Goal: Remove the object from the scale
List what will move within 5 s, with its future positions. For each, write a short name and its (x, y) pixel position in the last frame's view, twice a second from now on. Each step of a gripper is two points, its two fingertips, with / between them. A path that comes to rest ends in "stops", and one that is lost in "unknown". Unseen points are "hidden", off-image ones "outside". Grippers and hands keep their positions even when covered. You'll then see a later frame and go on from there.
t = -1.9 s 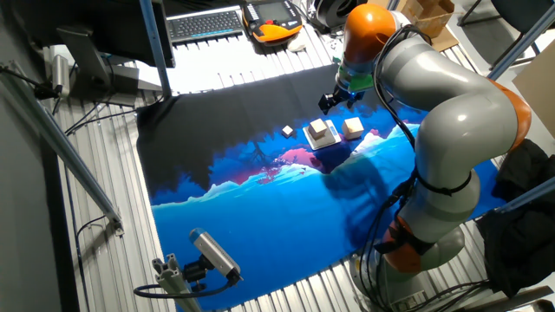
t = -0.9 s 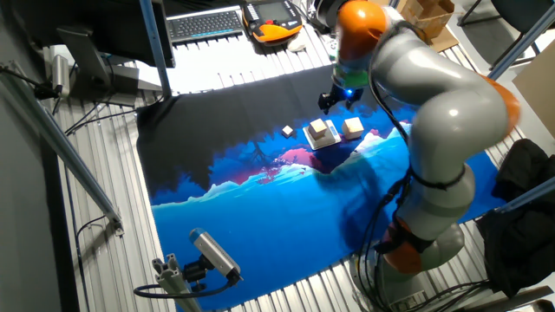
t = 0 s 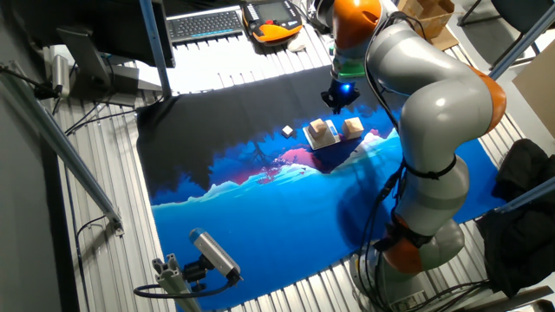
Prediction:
black robot gripper: (335, 114)/(338, 113) (335, 114)/(338, 113) (335, 114)/(338, 113) (335, 114)/(338, 113) (335, 114)/(338, 113) (335, 113)/(337, 113) (326, 114)/(333, 113) (314, 116)/(331, 113) (308, 118)/(330, 113) (306, 125)/(329, 118) (308, 130)/(329, 124)

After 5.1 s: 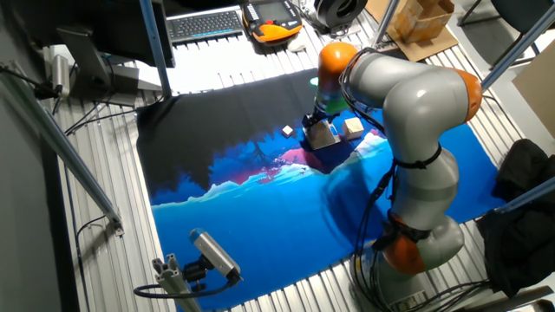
medium wooden cube: (317, 129) (318, 130) (319, 130) (324, 130) (330, 133) (331, 133) (331, 134) (334, 150) stops
black robot gripper: (309, 131)/(329, 125) (311, 132)/(327, 127) (312, 132)/(328, 126) (317, 132)/(332, 127) (324, 137)/(337, 131) (325, 138)/(338, 131) (325, 138)/(338, 132) (328, 153)/(342, 147) (327, 156)/(342, 150) (326, 157)/(342, 151) (323, 154)/(343, 148)

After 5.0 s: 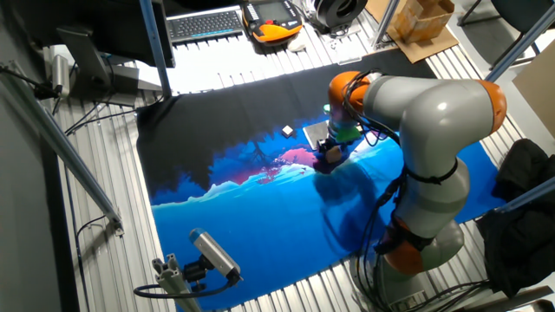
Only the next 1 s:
black robot gripper: (323, 154)/(343, 148) (322, 143)/(340, 137) (327, 136)/(336, 133)

